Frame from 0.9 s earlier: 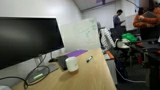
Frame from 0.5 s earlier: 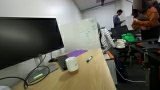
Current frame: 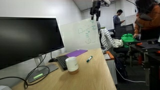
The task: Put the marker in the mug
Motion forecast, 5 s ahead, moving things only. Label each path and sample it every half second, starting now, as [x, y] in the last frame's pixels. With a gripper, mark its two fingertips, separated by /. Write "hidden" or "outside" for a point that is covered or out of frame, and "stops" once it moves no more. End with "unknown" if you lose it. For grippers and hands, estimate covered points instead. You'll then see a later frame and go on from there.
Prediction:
green marker: [90, 59] [90, 59] [90, 59] [90, 59] [90, 59] [90, 59] [90, 59] [90, 59] [90, 59] [87, 57] [83, 52]
gripper: [97, 21]/[92, 19] [98, 34]/[92, 35] [100, 39]/[92, 41] [102, 43]/[94, 45] [102, 43]/[94, 45] [98, 46]/[91, 48] [95, 52]/[87, 54] [93, 56]/[87, 57] [92, 58]/[90, 58] [89, 56]/[87, 57] [84, 49]/[82, 49]

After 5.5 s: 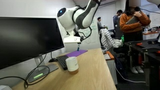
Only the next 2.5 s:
green marker: [79, 47] [77, 49] [75, 52] hidden [72, 62] [72, 62]
gripper: [80, 43]/[79, 44] [77, 44]/[75, 44] [76, 46]/[74, 47] [75, 53]/[73, 53] [75, 56]/[68, 56] [81, 48]/[71, 50]

